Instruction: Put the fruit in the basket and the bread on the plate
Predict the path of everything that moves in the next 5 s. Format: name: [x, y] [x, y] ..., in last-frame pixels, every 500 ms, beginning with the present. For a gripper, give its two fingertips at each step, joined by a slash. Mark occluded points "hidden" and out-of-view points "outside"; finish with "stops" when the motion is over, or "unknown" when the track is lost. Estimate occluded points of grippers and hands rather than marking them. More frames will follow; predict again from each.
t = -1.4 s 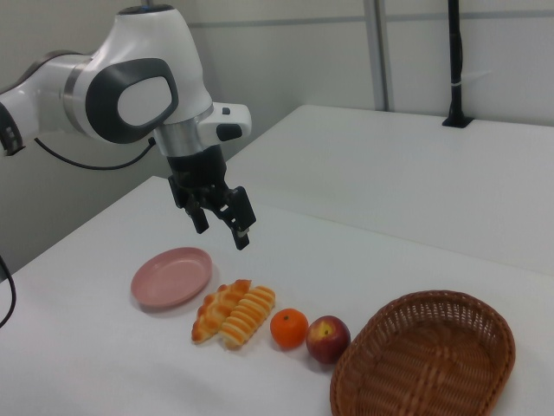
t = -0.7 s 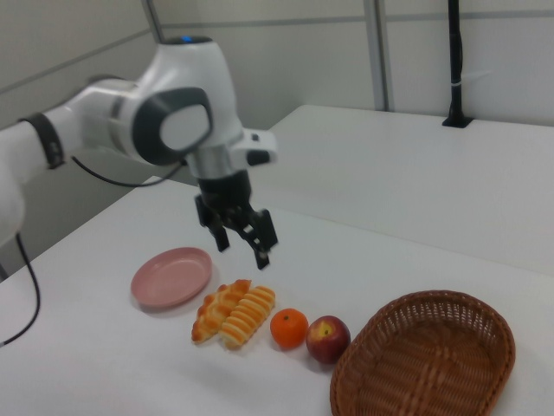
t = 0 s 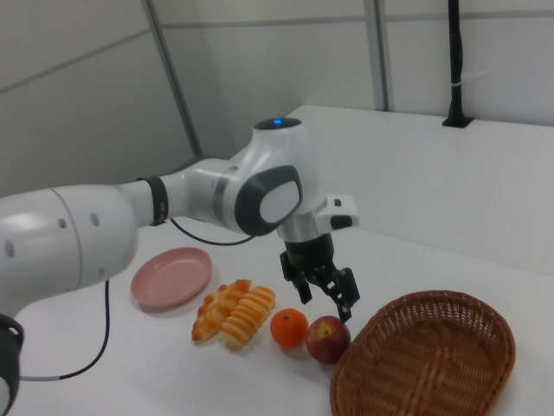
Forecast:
red apple: [328, 340] [328, 339] [329, 338] [350, 323] [386, 297] [407, 314] [418, 329] [421, 342] stops
gripper: [345, 319]/[309, 303] [345, 338]/[312, 321] [346, 346]/[316, 332] [341, 298]/[312, 285] [399, 302]/[368, 281] [423, 321]/[392, 299] [441, 337]/[406, 312] [402, 294]/[370, 270] [290, 291]/[261, 277] [259, 318]/[229, 306] [249, 324]/[229, 315]

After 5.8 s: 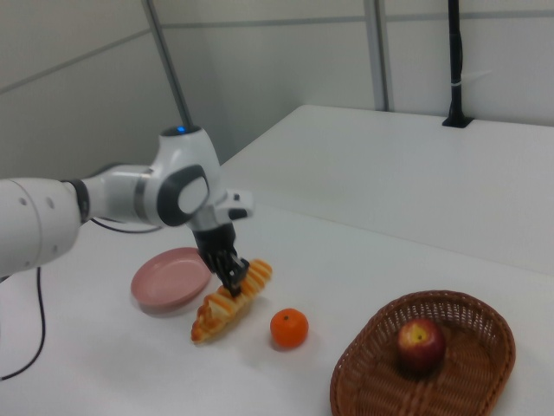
striped bread roll: [240, 290] [211, 280] [188, 271] [189, 268] [190, 270] [190, 270] [190, 270] [190, 270] [190, 270] [190, 270] hidden
orange: [289, 328] [289, 328] [289, 328] [289, 328] [289, 328] [289, 328] [289, 321] [288, 309] [287, 296] [353, 357] [395, 387]
gripper: [237, 296]/[232, 293] [183, 264]/[179, 263] [189, 278]/[182, 277] [191, 252]/[170, 246] [242, 278]/[217, 267] [294, 326]/[263, 315] [302, 335]/[272, 325] [288, 309]/[262, 298] [274, 290]/[245, 278] [369, 374]/[334, 350] [422, 414]/[385, 383]

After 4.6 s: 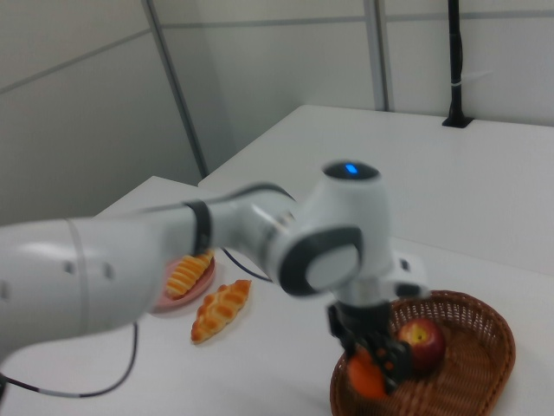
orange: [371, 374] [402, 390] [397, 392] stops
braided bread: [220, 310] [220, 310] [220, 310] [220, 310] [220, 310] [220, 310] [221, 310] [230, 299] [205, 286] [171, 273] [157, 269]
gripper: [388, 388]/[353, 362] [424, 408]/[383, 375] [351, 335]/[313, 310] [246, 296]/[214, 280] [237, 307]/[208, 296] [232, 312]/[206, 303] [226, 313]/[215, 309] [231, 303]/[227, 301] [185, 266]/[181, 265] [153, 258]/[148, 258] [161, 259]/[145, 258]

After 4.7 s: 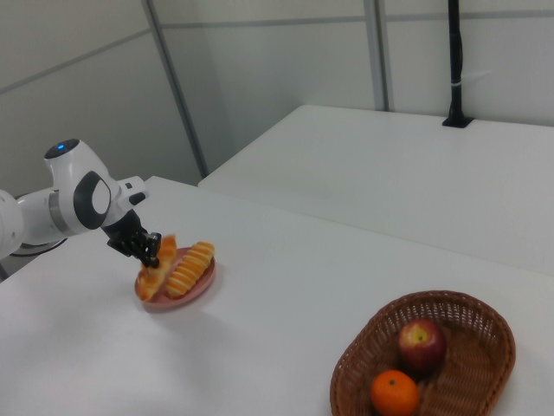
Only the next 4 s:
gripper: [156, 264]/[150, 264] [166, 251]/[145, 246] [200, 259]/[174, 250] [193, 257]/[161, 243] [217, 260]/[185, 244] [220, 263]/[188, 246] [226, 260]/[194, 243] [228, 259]/[196, 241] [232, 256]/[199, 239]

